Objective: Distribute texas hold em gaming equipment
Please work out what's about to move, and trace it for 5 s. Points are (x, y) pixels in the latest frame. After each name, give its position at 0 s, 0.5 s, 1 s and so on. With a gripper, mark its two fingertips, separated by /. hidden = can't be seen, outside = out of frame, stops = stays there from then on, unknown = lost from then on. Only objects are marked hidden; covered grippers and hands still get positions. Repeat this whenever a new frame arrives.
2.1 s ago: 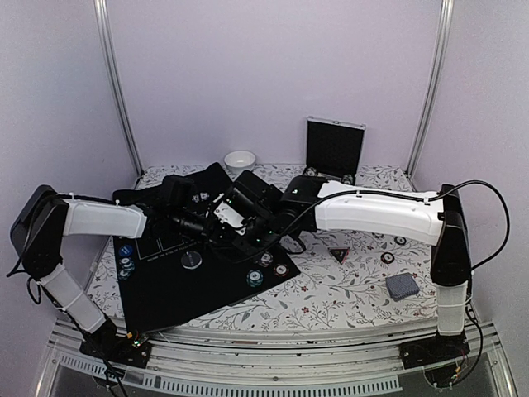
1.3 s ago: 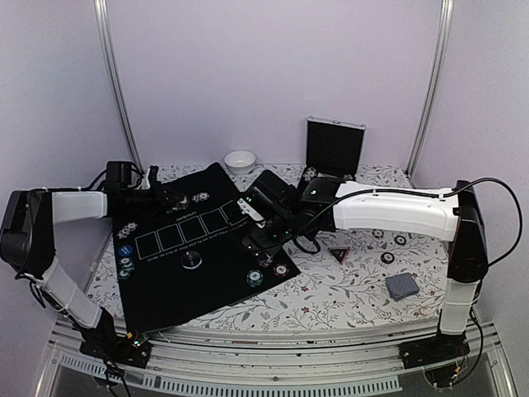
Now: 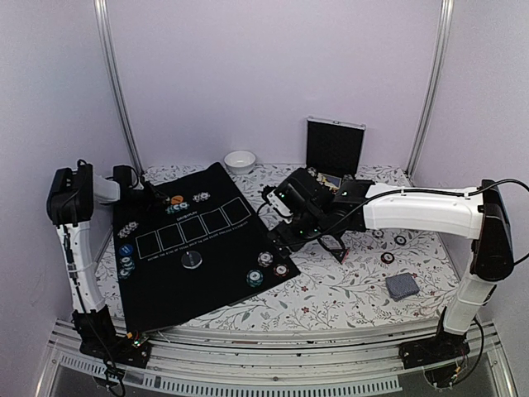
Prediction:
red and black poker chip: (388, 257) (388, 257) (388, 257) (388, 257) (388, 257) (375, 249) (349, 233) (326, 218) hidden hidden (186, 234)
robot's left gripper: (165, 200)/(167, 197) (159, 204)/(168, 192) (148, 202)/(169, 189) (146, 182)/(170, 172) (146, 183)/(170, 173) (147, 183)/(171, 173) (147, 183)/(171, 173) (188, 174)/(203, 166) (236, 221)/(240, 215) (241, 230)/(242, 227) (231, 228)/(231, 228)
robot's right gripper: (273, 241)/(300, 218) (277, 241)/(304, 218) (359, 229)/(389, 226) (380, 251)/(400, 254) (382, 257)/(396, 258) (384, 256)/(393, 256) (384, 247)/(395, 248) (315, 215)/(326, 211) (245, 241)/(254, 230) (236, 232)/(245, 221) (234, 239)/(258, 211)

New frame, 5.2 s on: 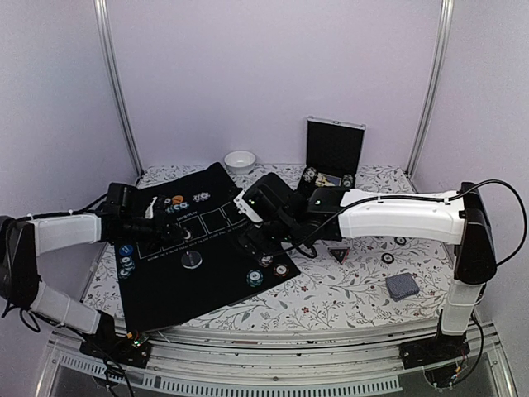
red and black poker chip: (186, 234) (151, 269) (133, 283) stops
robot's left gripper: (188, 235)/(188, 234) (141, 270)/(141, 270) (133, 280)/(133, 280) (121, 291)/(129, 270) (97, 241)/(112, 213) (129, 186)/(150, 168) (135, 194)/(155, 178) (138, 196)/(158, 182) stops
robot's right gripper: (245, 240)/(271, 212) (259, 242)/(284, 215) (262, 240)/(288, 213) (262, 239)/(288, 212) (281, 216)/(310, 197) (352, 210)/(384, 211) (400, 239)/(426, 260) (393, 267)/(415, 291) (392, 270)/(412, 294) (393, 274)/(413, 297) (392, 278)/(412, 300)

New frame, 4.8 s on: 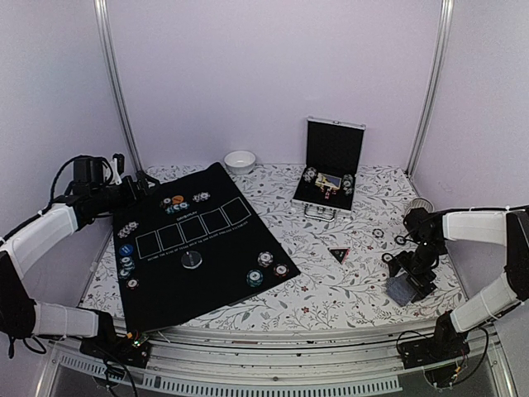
blue patterned card deck: (403, 289) (401, 288) (389, 280) (374, 269) (364, 253) (357, 241) (348, 236) (345, 236) (345, 236) (341, 233) (332, 233)
robot's left gripper: (140, 197)/(159, 183) (139, 197)/(159, 183) (139, 197)/(159, 184) (179, 208)/(194, 201) (281, 250)/(299, 251) (332, 238)/(350, 241) (337, 247)/(353, 249) (330, 249)/(345, 249) (329, 242)/(343, 242) (332, 239)/(339, 238) (331, 239)/(334, 239)
robot's right gripper: (392, 278)/(412, 301) (394, 281)/(408, 296) (383, 272)/(397, 285) (363, 266)/(378, 277) (354, 248)/(368, 259) (350, 229)/(363, 241) (340, 229)/(353, 242) (337, 230)/(349, 242) (336, 229)/(348, 241) (332, 229)/(343, 241) (327, 227)/(344, 244)

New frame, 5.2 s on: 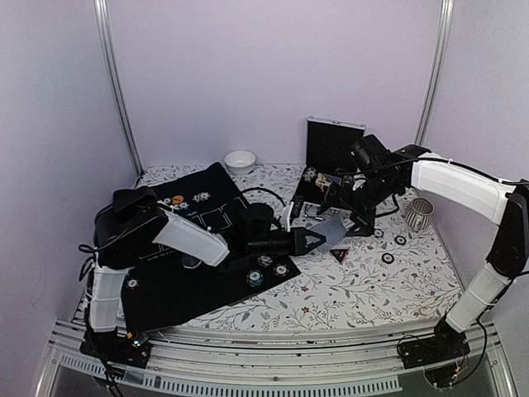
blue patterned card deck: (328, 233) (312, 200) (310, 205) (308, 211) (304, 214) (297, 214) (293, 213) (292, 210) (289, 208) (280, 209) (270, 211)
robot's left gripper: (321, 238)/(323, 238) (302, 205)/(302, 205) (297, 219)/(297, 219) (297, 221)/(296, 222) (286, 194)/(297, 244) (284, 187)/(290, 232) (284, 196)/(289, 225) (284, 192)/(290, 226) (283, 193)/(287, 222) (274, 198)/(276, 226) (259, 205)/(259, 231)
robot's right gripper: (318, 214)/(346, 235) (329, 187)/(343, 186) (312, 208)/(313, 203) (307, 215)/(307, 215) (299, 209)/(301, 209) (291, 214)/(293, 214) (290, 209)/(292, 209) (288, 208)/(289, 208) (285, 207)/(289, 207) (291, 212)/(297, 202) (299, 238)/(301, 198)

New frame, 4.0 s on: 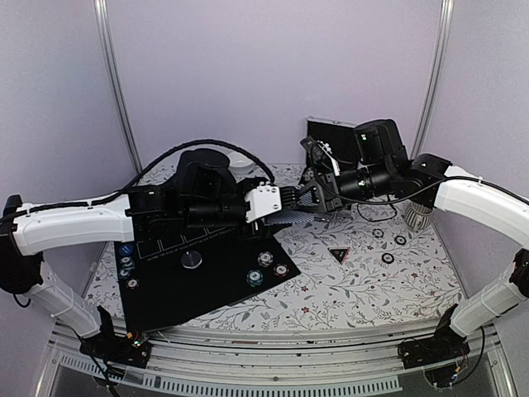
blue patterned card deck: (290, 208) (280, 209) (270, 211) (261, 213) (262, 215) (263, 215) (262, 214) (260, 211) (262, 209) stops
robot's left gripper: (284, 194)/(288, 222) (275, 197)/(278, 224) (260, 204)/(260, 231) (260, 210)/(259, 234) (261, 214)/(260, 236) (260, 216)/(259, 238) (260, 215)/(259, 239) (260, 210)/(259, 234) (261, 210)/(260, 233) (261, 209)/(261, 228) (259, 206)/(259, 225)
robot's right gripper: (286, 206)/(290, 207) (288, 213)/(294, 207) (306, 232)/(309, 194) (270, 245)/(270, 198) (263, 237)/(264, 204) (264, 235)/(264, 210) (264, 233)/(264, 213) (263, 231)/(264, 212) (264, 231)/(264, 213) (268, 236)/(270, 202) (278, 211)/(287, 184)

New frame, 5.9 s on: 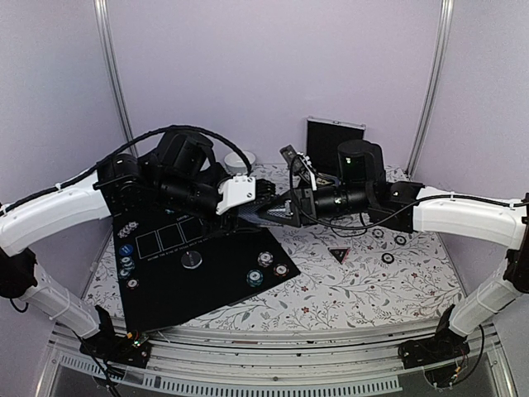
robot's left gripper: (259, 209)/(259, 228) (251, 192)/(253, 239) (220, 177)/(227, 190) (235, 193)/(230, 212) (251, 204)/(250, 208) (250, 205)/(250, 206) (250, 203)/(250, 204) (255, 200)/(256, 200) (257, 204)/(257, 203) (263, 202)/(263, 201) (264, 202)/(264, 201)
robot's right gripper: (260, 213)/(264, 212) (262, 212)/(263, 212) (266, 207)/(266, 207) (264, 206)/(265, 205) (260, 212)/(261, 211) (260, 211)/(262, 207) (266, 213)/(271, 201) (276, 239)/(282, 191) (269, 237)/(271, 188) (264, 233)/(262, 188) (264, 228)/(263, 183)

